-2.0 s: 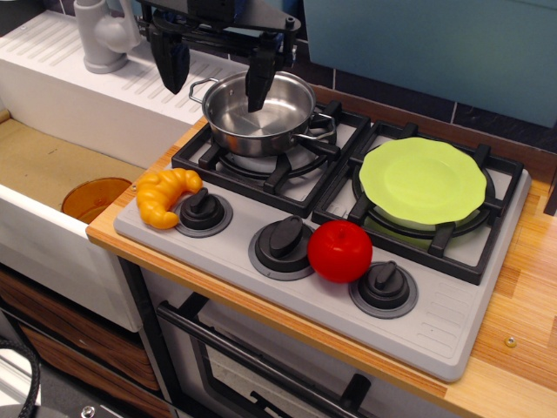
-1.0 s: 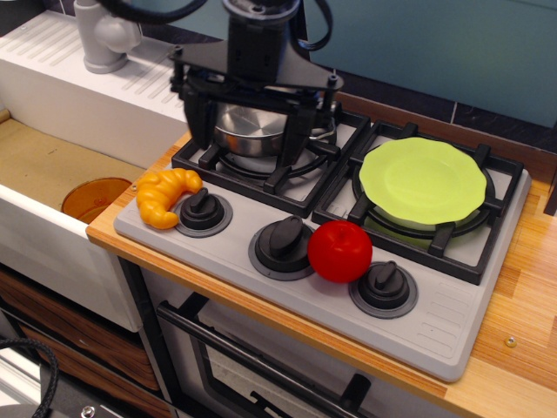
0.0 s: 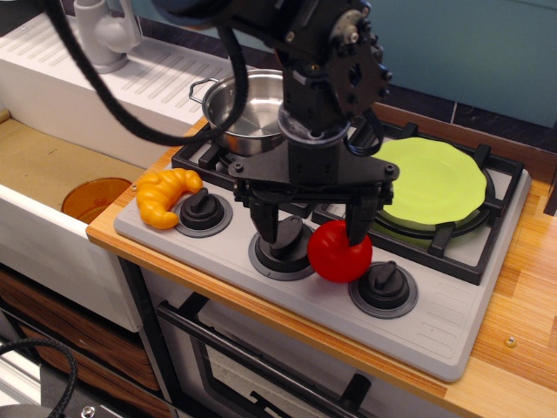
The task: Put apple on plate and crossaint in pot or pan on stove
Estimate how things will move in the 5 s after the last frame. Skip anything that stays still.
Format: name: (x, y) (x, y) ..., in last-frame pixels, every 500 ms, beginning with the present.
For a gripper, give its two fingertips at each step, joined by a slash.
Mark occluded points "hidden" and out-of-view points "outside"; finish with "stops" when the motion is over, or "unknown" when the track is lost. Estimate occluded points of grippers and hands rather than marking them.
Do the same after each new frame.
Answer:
red apple: (339, 251) (339, 251) (337, 254) (341, 244) (332, 212) (364, 122) (386, 120) (406, 132) (411, 152) (404, 155) (400, 156)
black gripper: (269, 244)/(356, 245) (283, 250)/(370, 251) (294, 261)/(378, 261) (302, 255)/(381, 254) (292, 222)/(373, 225) (326, 134)/(402, 131) (352, 133)/(420, 129) (370, 145)/(442, 140) (377, 154)/(449, 150) (347, 99)/(424, 102) (285, 40)/(363, 50)

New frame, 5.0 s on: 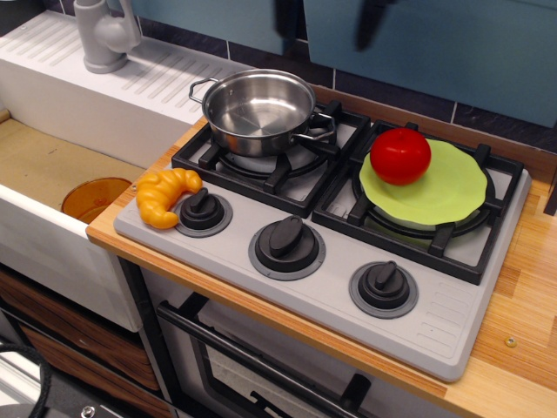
black gripper: (285, 40)/(363, 50) (232, 26)/(310, 39) (119, 4)/(196, 15) (100, 53)/(177, 61) (111, 108)/(184, 115) (120, 129)/(189, 135) (105, 145)/(171, 151) (111, 146)/(177, 150) (107, 146)/(172, 152) (105, 153)/(171, 158) (104, 193)/(171, 196)

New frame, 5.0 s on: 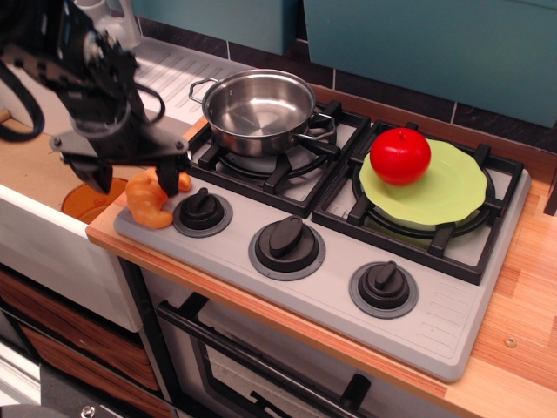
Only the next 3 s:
orange croissant: (154, 196) (155, 194) (153, 192) (140, 81) (193, 9) (237, 97) (246, 114)
black gripper: (104, 193)/(171, 196) (116, 200)/(179, 202) (120, 205)/(169, 204) (100, 94)/(156, 88) (156, 22)/(212, 10) (187, 58)/(254, 53) (183, 59)/(252, 58)

